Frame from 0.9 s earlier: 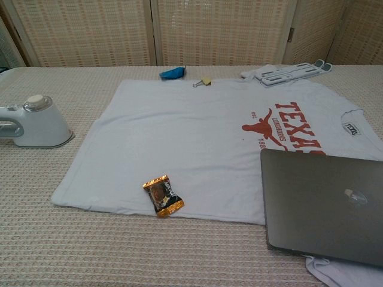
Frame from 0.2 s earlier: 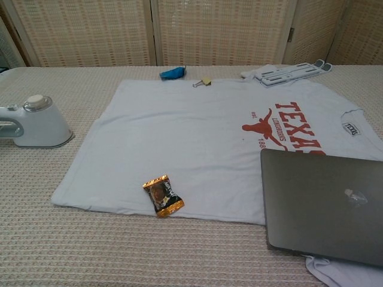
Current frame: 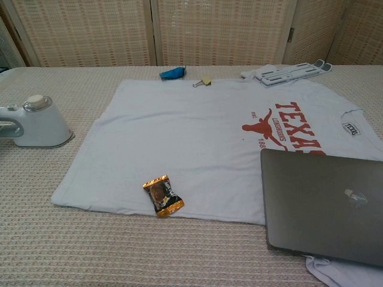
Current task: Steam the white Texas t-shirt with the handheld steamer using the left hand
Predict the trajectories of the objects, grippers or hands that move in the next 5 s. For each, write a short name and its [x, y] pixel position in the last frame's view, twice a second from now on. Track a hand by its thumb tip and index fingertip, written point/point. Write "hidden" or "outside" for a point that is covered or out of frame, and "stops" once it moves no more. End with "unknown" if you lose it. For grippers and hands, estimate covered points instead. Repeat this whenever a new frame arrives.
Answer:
white handheld steamer: [34, 122] [34, 122] [34, 122] [37, 116] [56, 94] [111, 103] [146, 122] [123, 117] [97, 107] [124, 110] [160, 132]
left robot hand: outside [4, 127]/[14, 100] [10, 126]/[11, 105] [20, 122]/[14, 104] [39, 102]/[34, 81] [99, 106]/[97, 82] [133, 122]/[134, 100] [109, 118]/[111, 99] [84, 111]/[84, 93] [110, 114]/[110, 95] [145, 130]/[148, 109]
right robot hand: outside outside outside outside [317, 135]/[265, 124] [267, 161]/[222, 154] [260, 179]/[219, 171] [261, 186]/[219, 178] [263, 190]/[221, 182] stops

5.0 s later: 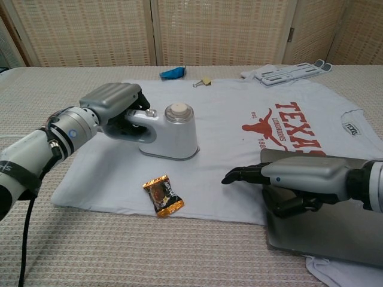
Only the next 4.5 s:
white handheld steamer: [160, 132] [124, 118] [88, 103] [116, 118] [121, 133] [90, 151] [51, 121] [18, 118] [16, 123] [14, 127]
left robot hand: [145, 130]/[148, 109] [109, 121]/[111, 105] [74, 106]/[75, 88] [100, 119]/[104, 101] [103, 132]/[110, 113] [68, 147]/[80, 127] [31, 124]/[38, 100] outside outside outside
right robot hand: [264, 191]/[222, 182] [263, 198]/[221, 190] [264, 199]/[223, 191] [265, 198]/[224, 190] [266, 199]/[224, 191] [267, 202]/[225, 194] [277, 174]/[231, 164] [332, 113]/[276, 101] [358, 101]/[299, 89] [375, 93]/[314, 81]

